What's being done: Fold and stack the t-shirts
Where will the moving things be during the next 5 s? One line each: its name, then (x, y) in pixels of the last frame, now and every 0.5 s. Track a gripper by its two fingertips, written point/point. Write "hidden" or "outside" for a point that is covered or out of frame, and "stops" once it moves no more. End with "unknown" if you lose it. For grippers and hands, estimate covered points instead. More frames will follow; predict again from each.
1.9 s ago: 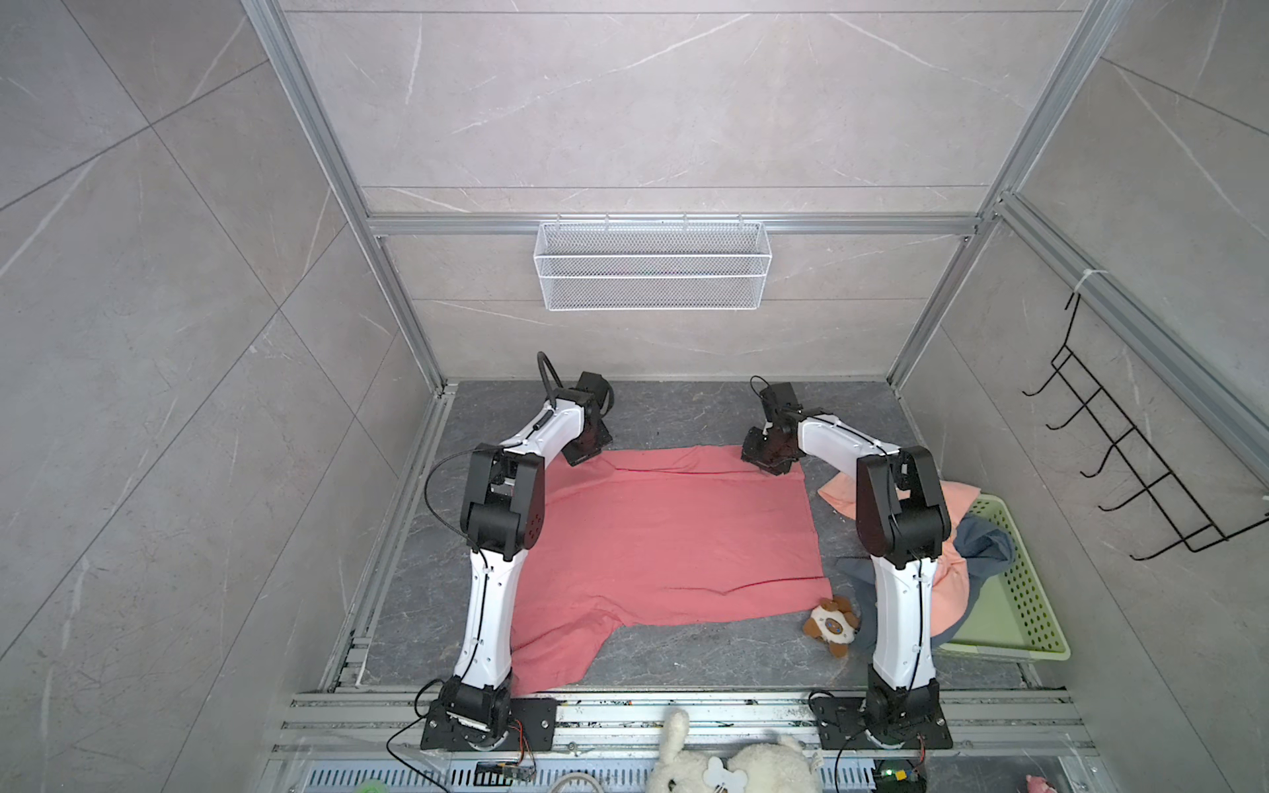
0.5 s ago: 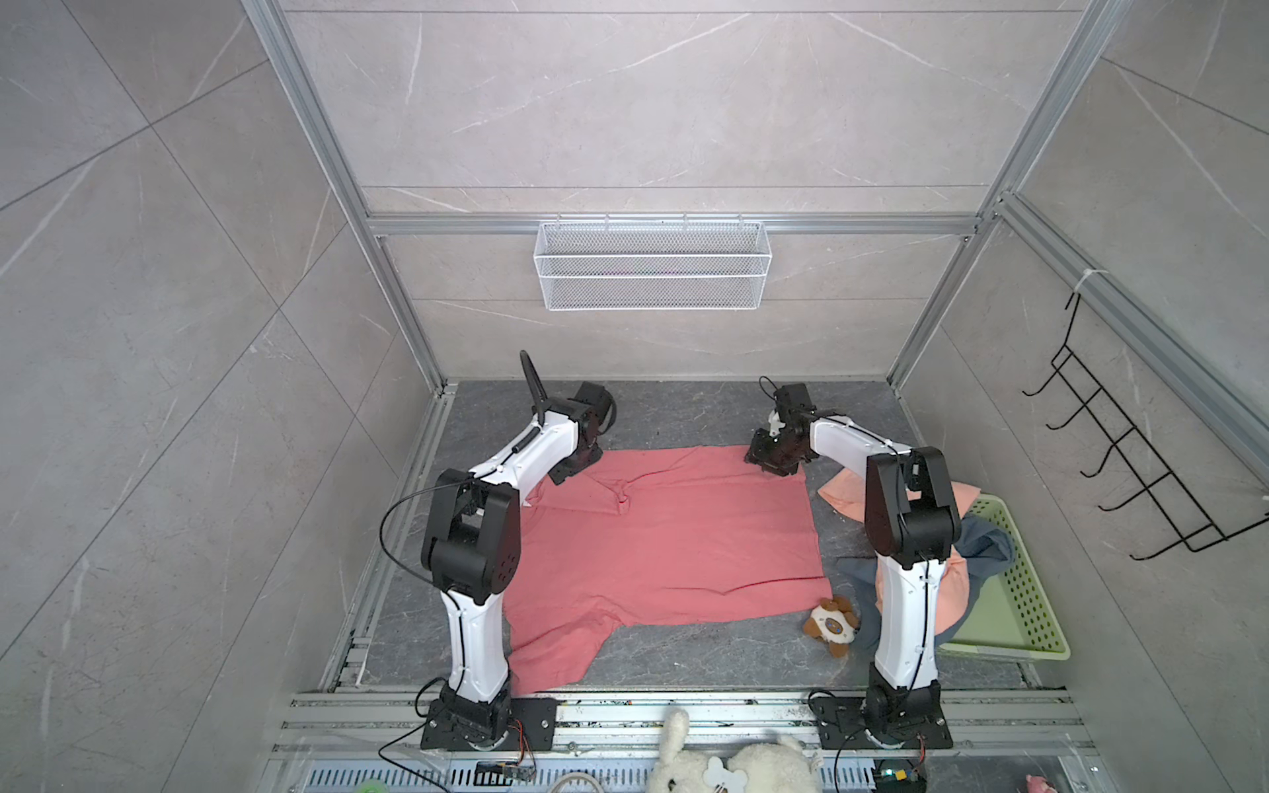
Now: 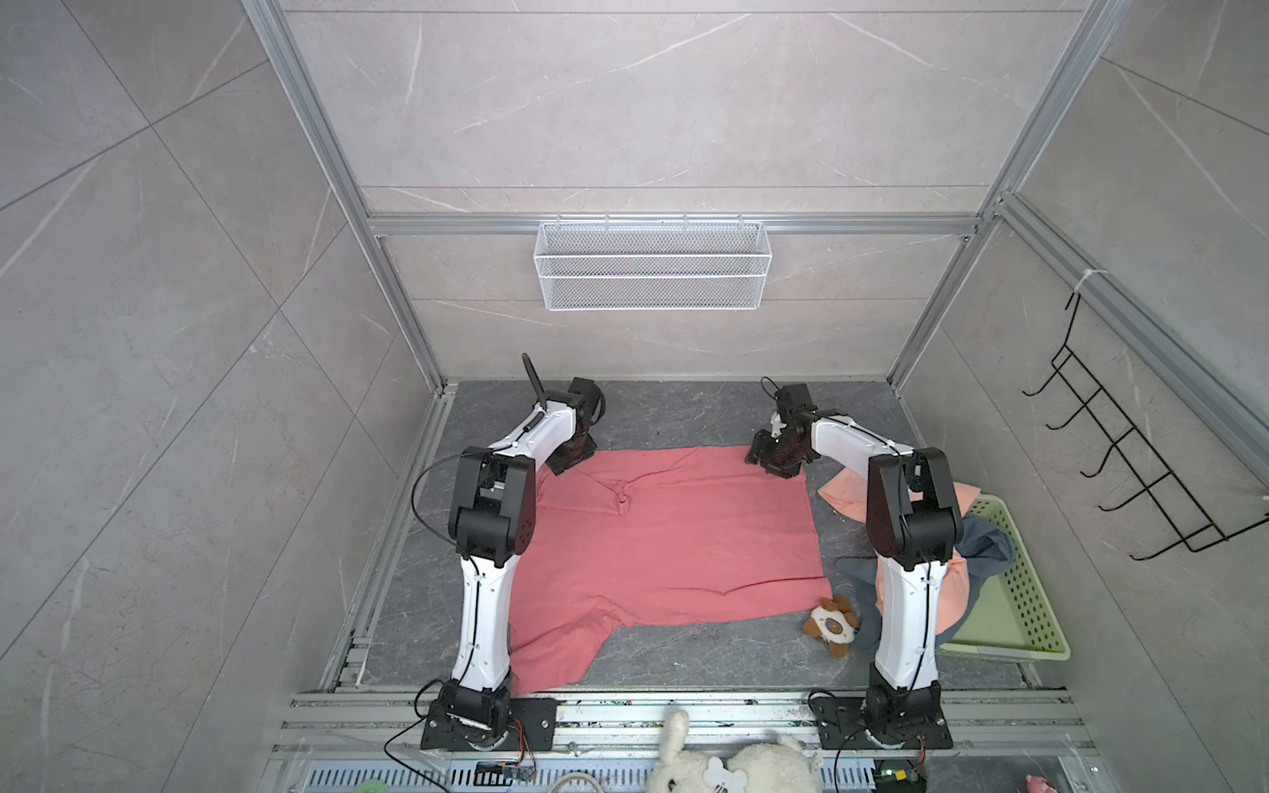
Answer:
red t-shirt: (652, 547) (652, 547) (652, 547) (652, 549) (652, 549) (652, 549) (652, 549) (652, 549) (651, 507) (643, 473) (640, 464)
robot's left gripper: (554, 465)/(572, 455) (555, 468)/(568, 460) (559, 467)/(562, 465) (559, 467)/(560, 467) (561, 505)/(562, 505) (527, 535)/(550, 518) (552, 510)/(577, 492) (554, 511)/(575, 490) (557, 457)/(573, 436) (555, 421)/(569, 400) (534, 437)/(553, 414)
robot's right gripper: (746, 460)/(765, 469) (747, 461)/(767, 470) (751, 465)/(771, 473) (751, 465)/(771, 474) (752, 466)/(772, 474) (755, 469)/(776, 478) (762, 466)/(782, 476) (764, 476)/(784, 485) (751, 428)/(769, 439) (744, 401)/(760, 413) (759, 405)/(778, 416)

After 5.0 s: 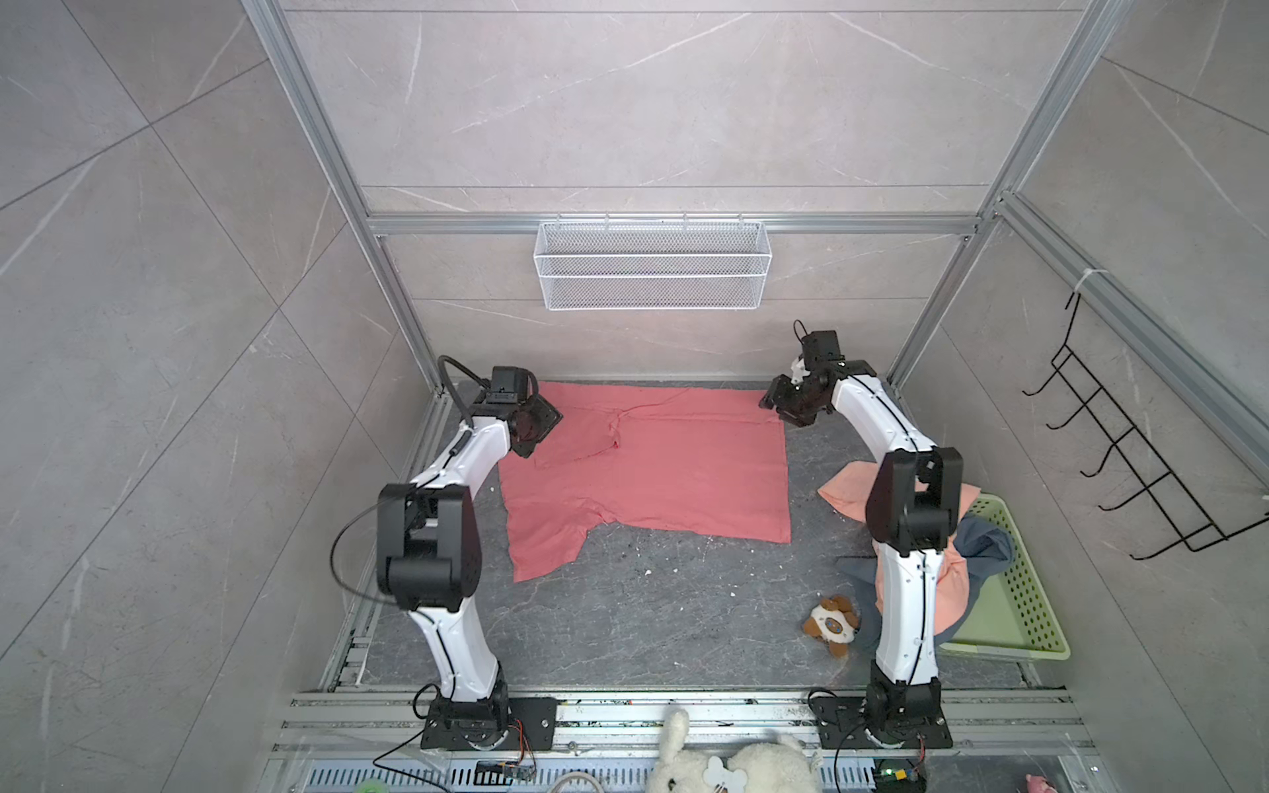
robot's left gripper: (534, 437)/(553, 414) (502, 552)/(525, 526) (508, 592)/(526, 569) (519, 574)/(520, 573) (516, 567)/(516, 567) (501, 593)/(502, 592) (512, 485)/(512, 485) (534, 434)/(534, 434) (516, 421)/(517, 420) (528, 412)/(528, 412) (512, 421)/(526, 405)
robot's right gripper: (759, 405)/(778, 416) (776, 506)/(798, 521) (778, 543)/(801, 561) (773, 527)/(793, 546) (781, 535)/(783, 536) (796, 542)/(797, 543) (793, 483)/(794, 484) (783, 458)/(783, 459) (784, 452)/(785, 453) (771, 436)/(776, 442) (785, 413)/(790, 424)

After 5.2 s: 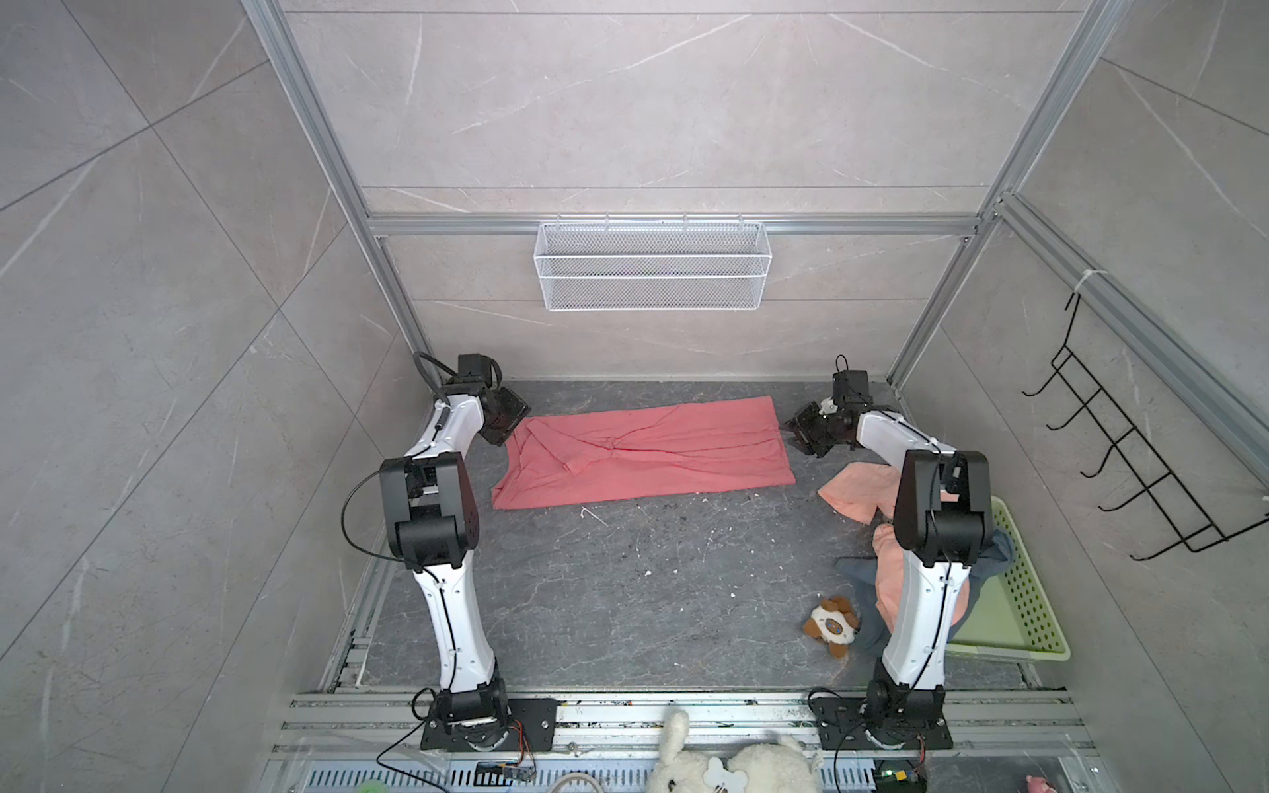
red t-shirt: (642, 452) (642, 452) (642, 450) (642, 448) (642, 448) (642, 448) (642, 448) (642, 448) (645, 452) (659, 474) (665, 490)
robot's left gripper: (511, 428)/(528, 408) (561, 463)/(580, 444) (570, 464)/(588, 445) (570, 465)/(589, 446) (571, 465)/(588, 446) (575, 463)/(590, 447) (568, 470)/(583, 456) (555, 491)/(573, 471) (541, 487)/(558, 466) (554, 435)/(570, 418) (565, 417)/(583, 398)
robot's right gripper: (780, 426)/(788, 439) (751, 448)/(762, 464) (739, 440)/(749, 457) (734, 423)/(744, 440) (726, 397)/(734, 413) (732, 405)/(744, 420) (738, 447)/(750, 462) (733, 395)/(745, 408) (728, 430)/(740, 442) (717, 504)/(733, 513) (717, 549)/(737, 552)

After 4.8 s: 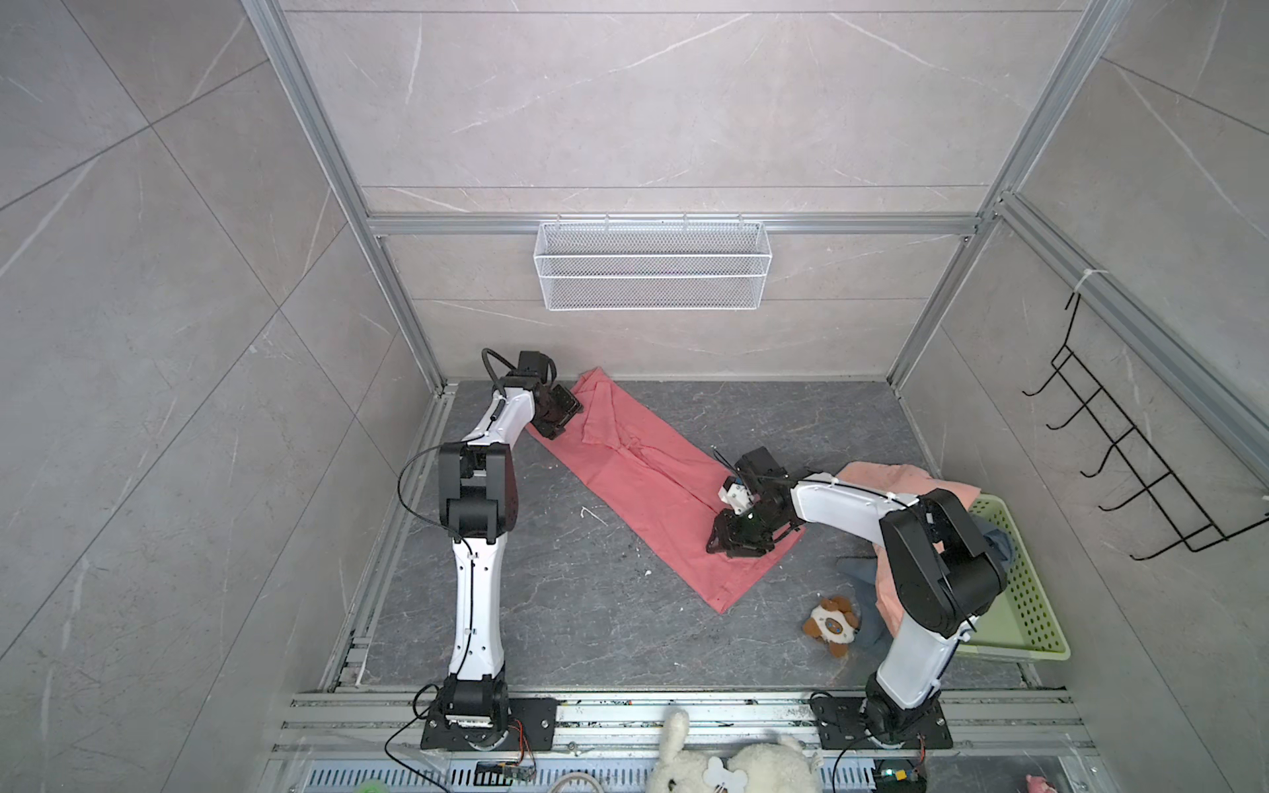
red t-shirt: (664, 490) (666, 492) (672, 492) (669, 498) (665, 504) (668, 508) stops
robot's left gripper: (565, 423)/(581, 405) (584, 421)/(605, 403) (584, 454)/(605, 436) (607, 429)/(625, 411) (636, 426)/(654, 410) (636, 425)/(654, 409) (625, 407)/(647, 391) (596, 549)/(622, 533) (592, 619)/(616, 603) (608, 623)/(625, 609) (611, 628)/(612, 628)
robot's right gripper: (707, 550)/(727, 554) (714, 507)/(736, 509) (712, 524)/(733, 529) (677, 556)/(697, 557) (659, 574)/(679, 573) (666, 585)/(687, 583) (679, 565)/(705, 560) (722, 544)/(751, 548) (733, 604)/(760, 611) (725, 610)/(746, 618) (738, 628)/(744, 631)

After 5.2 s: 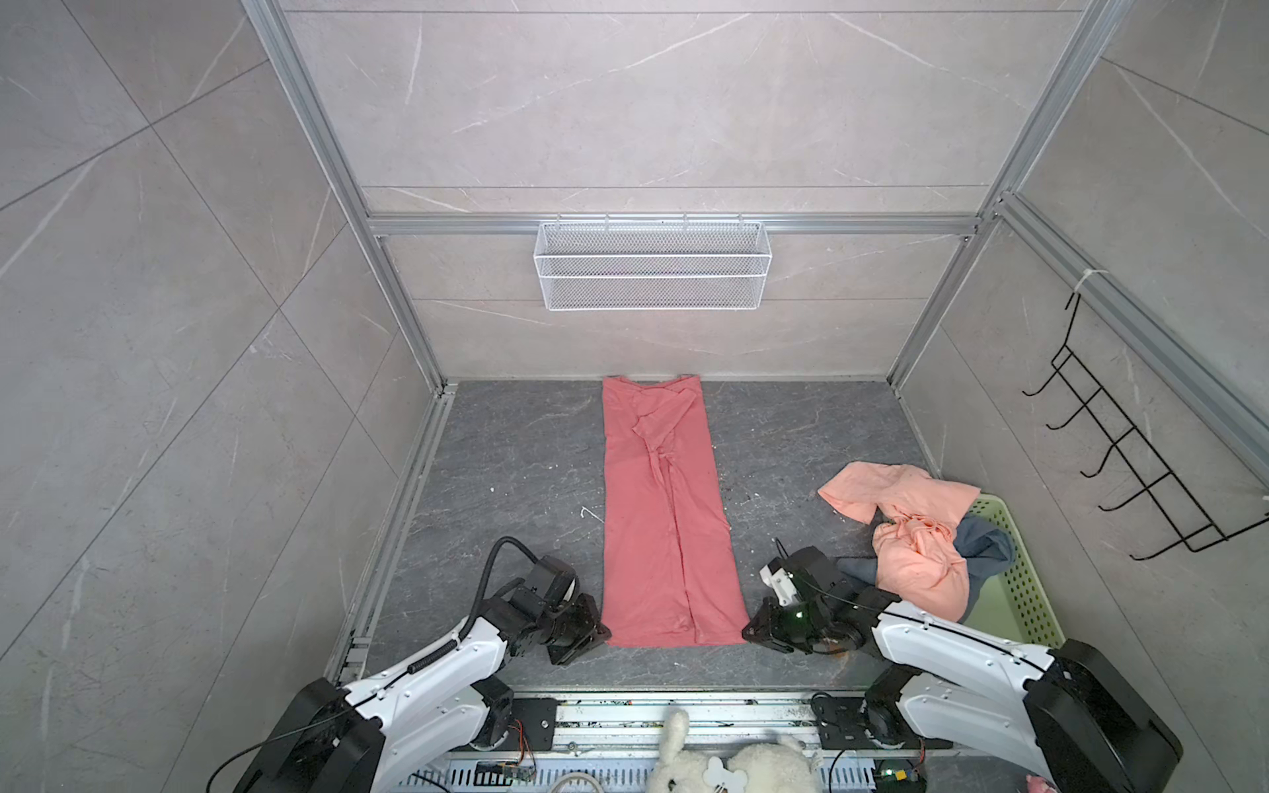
red t-shirt: (666, 519) (668, 521) (663, 492) (662, 479) (662, 474) (662, 474) (662, 474) (662, 474) (661, 477) (654, 499) (649, 511)
robot's left gripper: (607, 636)/(607, 635) (602, 628)/(602, 628) (621, 528)/(621, 528) (619, 480)/(620, 480) (605, 476)/(612, 467) (574, 469)/(596, 445) (580, 574)/(602, 548) (602, 561)/(617, 536) (613, 540)/(613, 540) (600, 588)/(600, 587) (596, 578)/(596, 577)
robot's right gripper: (743, 637)/(746, 638) (738, 621)/(741, 621) (702, 532)/(705, 533) (710, 483)/(712, 484) (701, 457)/(713, 464) (720, 458)/(740, 471) (728, 551)/(752, 573) (703, 537)/(721, 558) (710, 545)/(715, 550) (717, 579)/(720, 581) (708, 568)/(711, 569)

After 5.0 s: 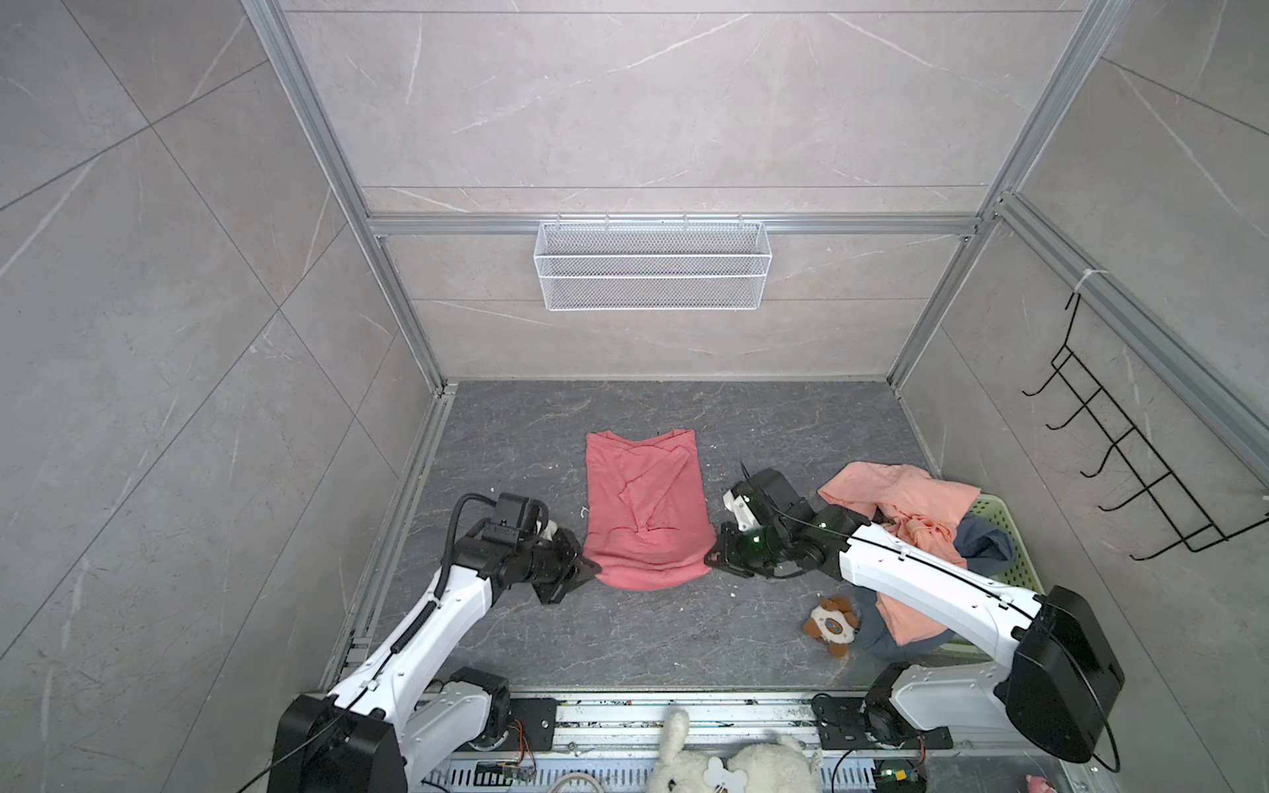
red t-shirt: (648, 511) (644, 484) (641, 466) (640, 446) (645, 448) (652, 478) (651, 502) (646, 510) (644, 495) (640, 484) (640, 484)
robot's left gripper: (597, 571)/(597, 570) (613, 475)/(614, 474) (610, 436)/(610, 435) (617, 409)/(618, 408) (610, 424)/(611, 423) (610, 507)/(610, 506) (590, 562)/(590, 561) (607, 486)/(607, 486) (607, 446)/(609, 442) (590, 438)/(600, 415) (629, 456)/(647, 436)
robot's right gripper: (704, 561)/(708, 562) (673, 484)/(676, 486) (683, 449)/(686, 453) (679, 425)/(682, 429) (689, 450)/(691, 452) (703, 534)/(706, 536) (721, 569)/(725, 571) (689, 489)/(693, 490) (677, 445)/(682, 451) (683, 428)/(698, 442) (648, 449)/(661, 457)

